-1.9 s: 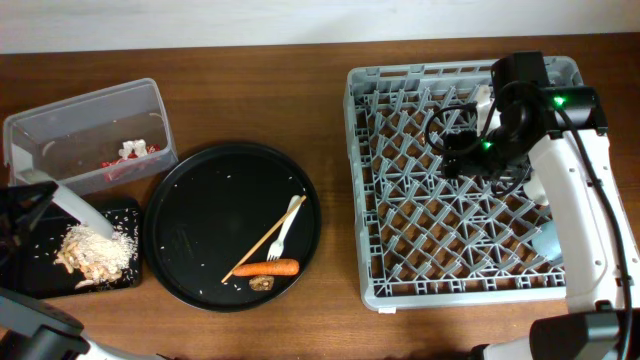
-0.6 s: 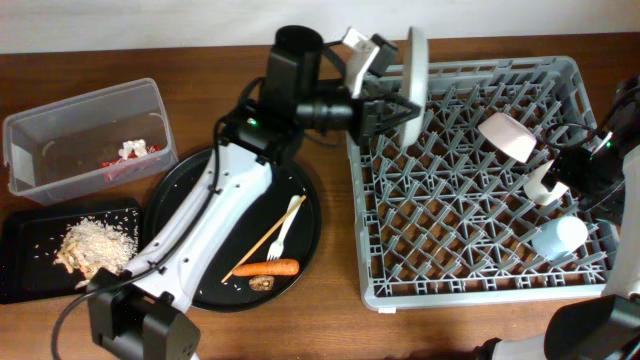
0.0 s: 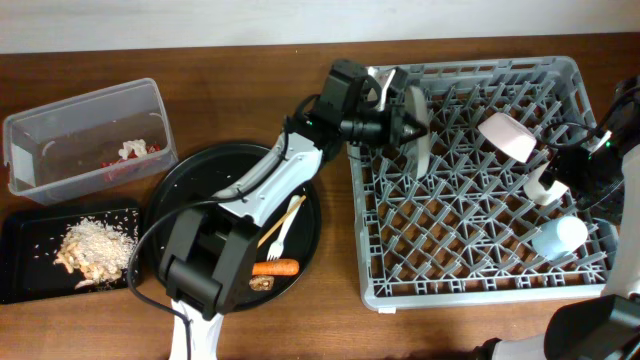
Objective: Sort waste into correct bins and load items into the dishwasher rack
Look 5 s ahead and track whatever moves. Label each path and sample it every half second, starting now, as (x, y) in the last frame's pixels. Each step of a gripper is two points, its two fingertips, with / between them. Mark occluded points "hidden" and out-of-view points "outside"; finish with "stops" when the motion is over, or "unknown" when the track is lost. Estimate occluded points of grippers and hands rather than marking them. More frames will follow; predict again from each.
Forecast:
white plate: (418, 132) (406, 131) (399, 130) (399, 130) (399, 130) (399, 130) (399, 130) hidden (399, 130) stops
wooden chopstick: (264, 239) (264, 239) (264, 239) (264, 239) (264, 242) (265, 244) (282, 230) (329, 229) (368, 225) stops
orange carrot: (267, 268) (267, 268) (267, 268) (267, 268) (268, 269) (273, 269) (291, 259) stops
brown food scrap: (261, 283) (261, 283) (261, 283) (261, 283) (262, 285) (269, 287) (292, 277) stops
robot's left gripper: (426, 129)/(427, 129) (314, 158)/(348, 146) (156, 197)/(208, 180) (109, 215)/(157, 185) stops
robot's right gripper: (548, 188)/(594, 214) (547, 188)/(592, 214) (432, 179)/(478, 187) (250, 234)/(289, 225) (258, 231)/(288, 231) (275, 226)/(278, 226) (269, 202)/(272, 202) (372, 175)/(376, 174) (359, 178)/(376, 175) (270, 242)/(294, 230) (272, 246)/(288, 238)

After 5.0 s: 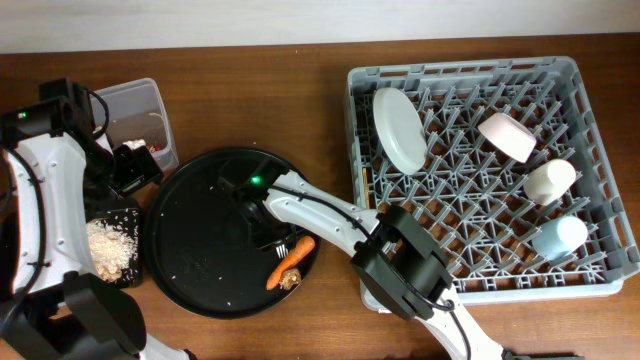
white plastic fork: (276, 224) (276, 224) (278, 221) (312, 202) (355, 190) (380, 185) (376, 191) (372, 196) stops
orange carrot: (290, 261) (290, 261) (291, 260) (292, 258) (291, 257) (291, 257) (291, 257) (291, 257) (290, 258) (285, 255) (153, 233)
robot's left gripper: (110, 213)/(158, 183) (110, 213)/(158, 183) (110, 213)/(158, 183) (110, 213)/(158, 183) (110, 213)/(158, 183) (110, 213)/(158, 183) (111, 213)/(158, 183) (241, 210)/(290, 218) (268, 247)/(302, 258) (281, 249)/(290, 252) (150, 220)/(159, 215)
robot's right gripper: (272, 246)/(288, 238) (275, 243)/(290, 238) (281, 243)/(291, 240) (313, 194)/(323, 192) (369, 191)/(379, 190) (381, 206)/(392, 204) (380, 189)/(404, 187) (486, 173)/(526, 182) stops

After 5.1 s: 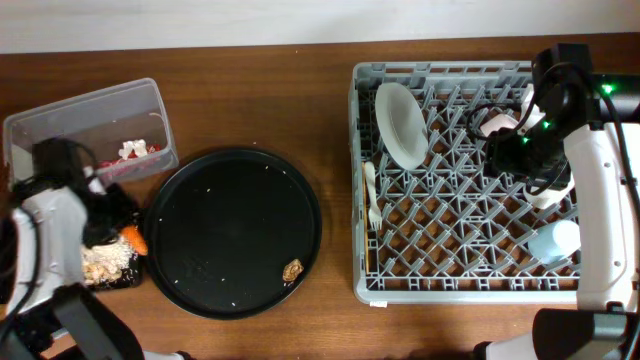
orange carrot: (126, 229) (87, 242) (98, 249) (97, 249) (95, 249) (94, 249) (94, 249) (94, 249) (94, 249) hidden (94, 249)
brown food scrap: (293, 271) (293, 271) (293, 271) (292, 271) (292, 271) (291, 271) (272, 251) (259, 239) (239, 235) (172, 216) hidden
robot's left gripper: (124, 228)/(133, 221) (79, 244)/(86, 235) (85, 258)/(98, 241) (205, 212)/(234, 202) (278, 270)/(308, 273) (288, 271)/(297, 272) (239, 239)/(239, 239) (223, 218)/(242, 214) (255, 241)/(263, 241) (147, 217)/(155, 213) (89, 248)/(93, 242)

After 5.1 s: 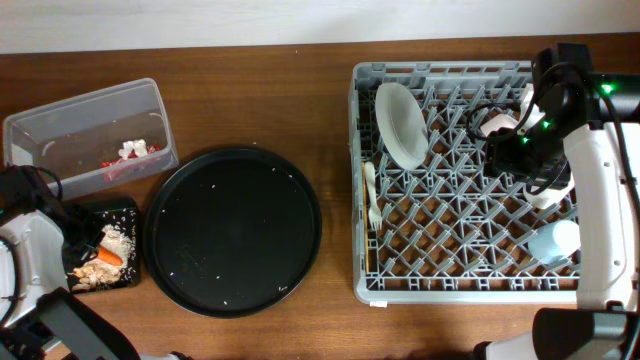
robot's left gripper: (90, 250)/(95, 243) (102, 242)/(115, 225) (173, 212)/(221, 204) (157, 241)/(213, 236) (157, 242)/(213, 237) (157, 243)/(213, 238) (157, 243)/(213, 238) (157, 243)/(213, 238) (161, 237)/(215, 235) (161, 229)/(214, 226) (161, 229)/(214, 226)
robot's right gripper: (486, 173)/(526, 181) (483, 172)/(528, 181) (465, 162)/(517, 170) (467, 233)/(522, 236) (468, 234)/(523, 237) (454, 210)/(512, 199) (454, 218)/(508, 215) stops

